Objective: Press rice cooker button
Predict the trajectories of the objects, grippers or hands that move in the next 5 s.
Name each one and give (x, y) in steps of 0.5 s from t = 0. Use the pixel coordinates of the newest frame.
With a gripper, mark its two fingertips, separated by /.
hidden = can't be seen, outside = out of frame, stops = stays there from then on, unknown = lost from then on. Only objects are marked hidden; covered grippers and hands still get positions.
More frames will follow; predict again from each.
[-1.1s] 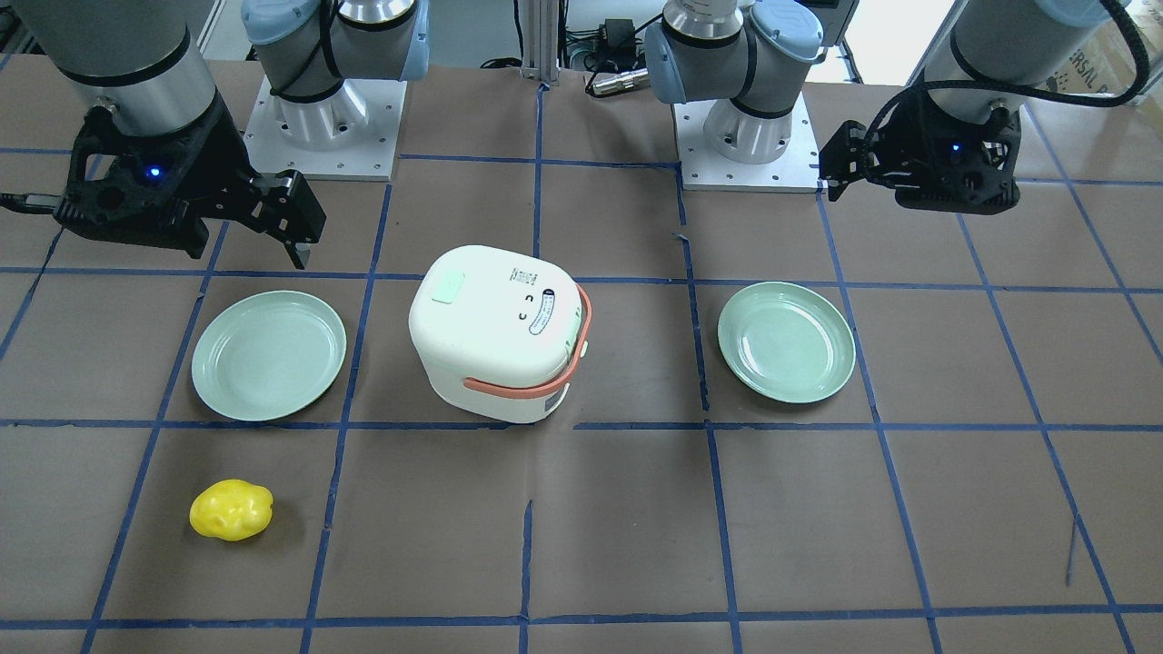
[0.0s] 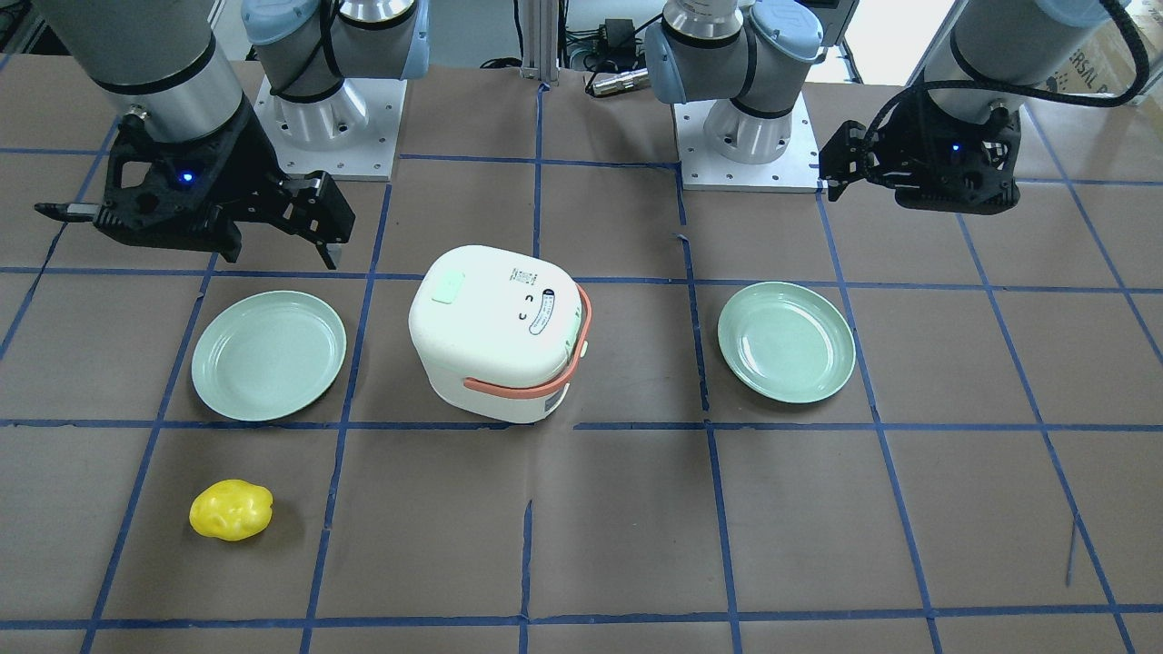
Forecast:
robot's right gripper: (333, 262)/(240, 257) (432, 252)/(346, 247) (452, 260)/(399, 257) (429, 266)/(429, 266) (430, 269)/(430, 269) (433, 272)/(433, 272) (435, 276)/(435, 276) stops

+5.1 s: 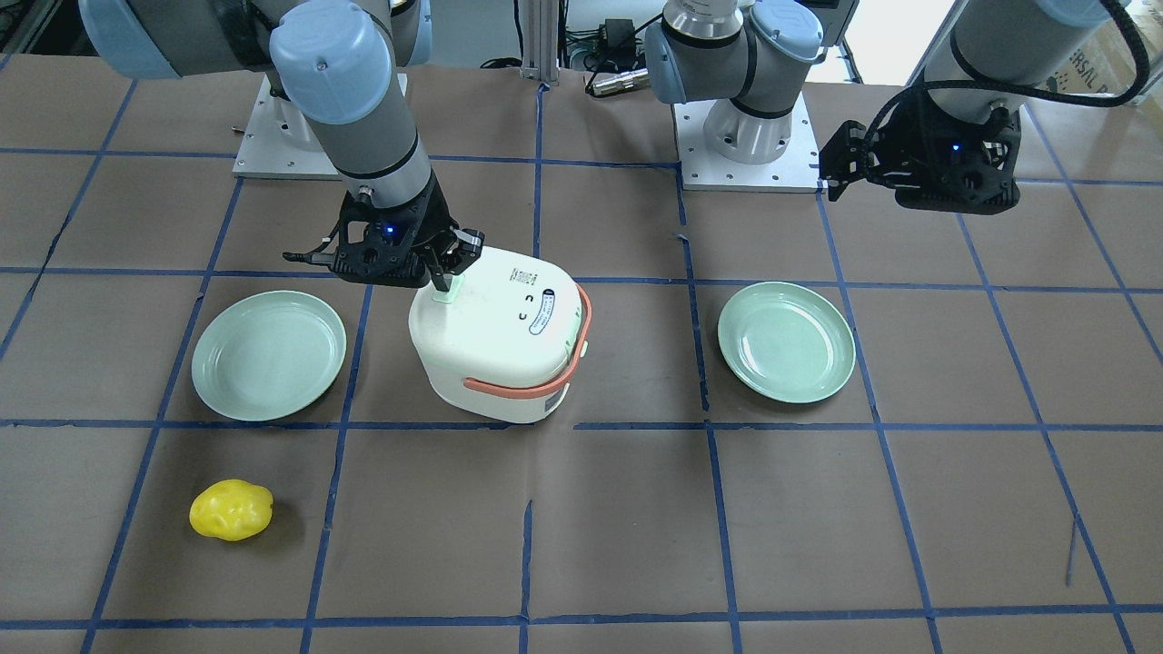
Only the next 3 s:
robot's right gripper: (442, 282)/(442, 282) (442, 283)/(442, 283) (441, 283)/(441, 283) (433, 280)/(398, 277) (396, 261)/(304, 254) (356, 264)/(263, 258) (354, 263)/(261, 257)

